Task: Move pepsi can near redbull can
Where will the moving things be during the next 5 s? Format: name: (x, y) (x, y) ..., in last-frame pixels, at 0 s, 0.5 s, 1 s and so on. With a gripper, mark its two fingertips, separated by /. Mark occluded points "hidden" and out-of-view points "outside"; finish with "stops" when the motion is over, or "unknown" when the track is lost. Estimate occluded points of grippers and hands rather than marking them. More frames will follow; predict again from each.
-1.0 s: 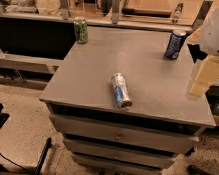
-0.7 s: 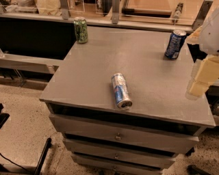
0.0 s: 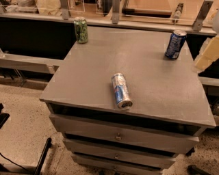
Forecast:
blue pepsi can: (176, 45) (176, 45) (176, 45) (175, 45) (175, 45) (176, 44) (175, 44) (175, 44) (175, 44) (174, 41) (179, 33)
robot gripper: (195, 70)/(206, 21) (185, 54)/(200, 19) (172, 49)/(185, 25) (166, 46)/(175, 29) (166, 44)/(172, 32) (167, 43)/(170, 35) (166, 43)/(170, 35) (166, 42)/(170, 35) (166, 42)/(170, 35) (167, 38)/(172, 30) (175, 28)/(179, 20)

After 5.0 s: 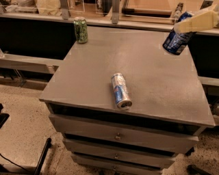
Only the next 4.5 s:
blue pepsi can: (179, 33) (174, 38) (163, 56) (155, 72) (153, 80) (152, 86) (150, 88) (150, 90) stops
robot gripper: (175, 28)/(179, 20) (169, 36)/(174, 22) (157, 57)/(162, 37) (148, 76)/(152, 52) (146, 85)/(148, 62) (145, 91)/(145, 68) (144, 94)/(144, 70) (148, 98)/(148, 67) (161, 101)/(159, 52) (173, 84)/(177, 38)

